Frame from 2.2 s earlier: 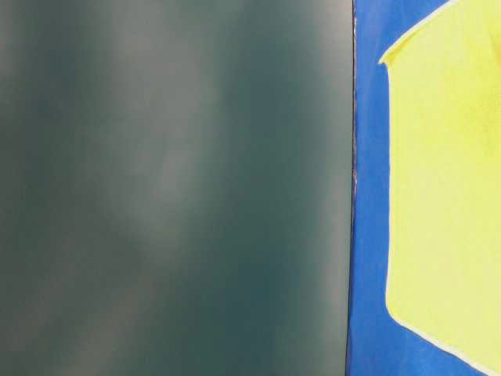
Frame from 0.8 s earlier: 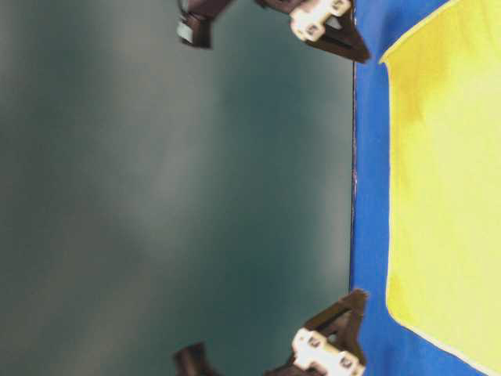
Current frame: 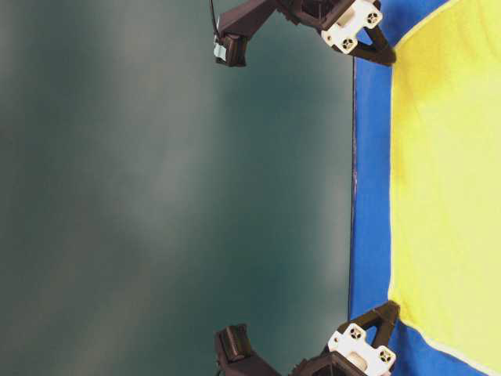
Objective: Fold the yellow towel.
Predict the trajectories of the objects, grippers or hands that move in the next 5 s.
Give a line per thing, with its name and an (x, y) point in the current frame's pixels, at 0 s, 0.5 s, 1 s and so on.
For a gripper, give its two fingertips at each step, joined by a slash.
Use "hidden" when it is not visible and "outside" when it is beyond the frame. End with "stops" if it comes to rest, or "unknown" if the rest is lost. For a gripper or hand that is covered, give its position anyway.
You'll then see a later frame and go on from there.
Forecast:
yellow towel: (448, 180) (442, 181) (432, 183) (447, 183) (461, 183) (473, 183) (473, 183) (473, 183) (474, 182) (474, 182) (431, 182)
left gripper: (398, 305)/(394, 302) (379, 306)/(376, 303) (351, 306)/(347, 302) outside outside outside (430, 349)/(417, 340) (419, 325)/(392, 319) (445, 333)/(428, 328) (470, 342)/(464, 337) (398, 340)/(394, 335)
right gripper: (395, 60)/(391, 63) (381, 60)/(377, 64) (359, 61)/(355, 66) outside outside outside outside (410, 18)/(390, 21) (432, 22)/(420, 25) (454, 25)/(449, 30) (388, 17)/(384, 22)

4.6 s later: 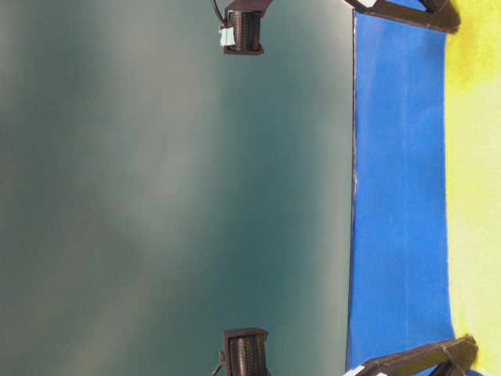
yellow towel: (474, 182) (422, 182) (369, 182) (360, 150) (358, 116) (385, 72) (412, 29) (425, 33) (429, 68) (433, 104) (434, 120)
left gripper: (474, 343)/(470, 338) (381, 339)/(377, 334) (288, 334)/(284, 329) (282, 217)/(276, 213) (286, 116)/(278, 113) (327, 68)/(319, 66) (367, 19)/(360, 19) (407, 34)/(400, 33) (447, 89)/(440, 87) (486, 145)/(481, 141) (478, 179)/(453, 179)
right gripper: (458, 26)/(454, 31) (373, 16)/(368, 20) (288, 6)/(283, 11) (261, 64)/(256, 68) (242, 102)/(238, 106) (254, 73)/(250, 77) (265, 43)/(262, 47) (286, 59)/(282, 63) (313, 104)/(309, 108) (340, 149)/(336, 154) (349, 158)/(345, 163)

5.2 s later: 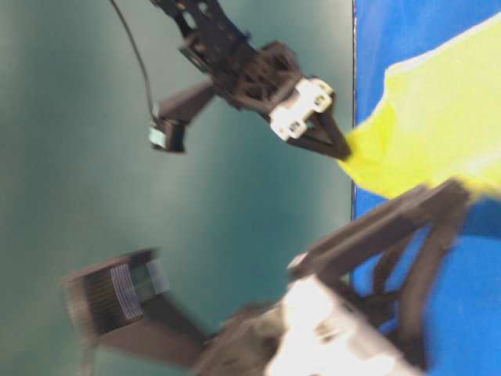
yellow towel: (434, 121) (440, 135) (440, 135) (440, 135) (441, 133) (442, 131) (443, 129) (432, 133) (431, 133) (443, 130) (455, 127)
left gripper: (463, 187)/(427, 190) (232, 273)/(224, 266) (223, 285)/(213, 280) (214, 297)/(203, 293) (274, 262)/(265, 258) (334, 226)/(328, 223) (392, 191)/(389, 188) (366, 193)/(362, 189) (368, 197)/(364, 193) (413, 204)/(407, 200) (457, 212)/(450, 207)
right gripper: (349, 153)/(344, 157) (268, 91)/(262, 95) (243, 51)/(236, 55) (219, 11)/(211, 17) (277, 37)/(271, 42) (336, 62)/(331, 66) (393, 87)/(389, 91) (369, 85)/(365, 89) (367, 79)/(363, 83) (397, 66)/(392, 71) (426, 53)/(421, 58)

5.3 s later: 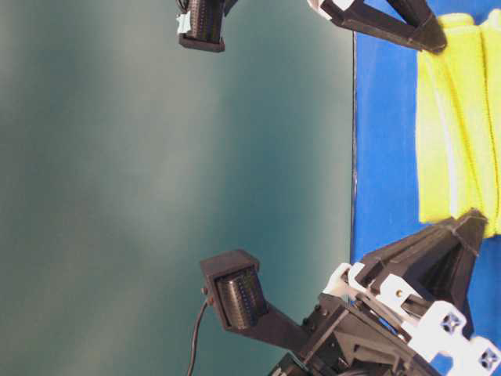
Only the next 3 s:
left gripper: (483, 216)/(476, 211) (466, 239)/(444, 228) (447, 262)/(410, 245) (235, 327)/(219, 298) outside outside outside
right gripper: (444, 45)/(438, 51) (447, 23)/(429, 34) (449, 0)/(421, 16) outside outside outside outside

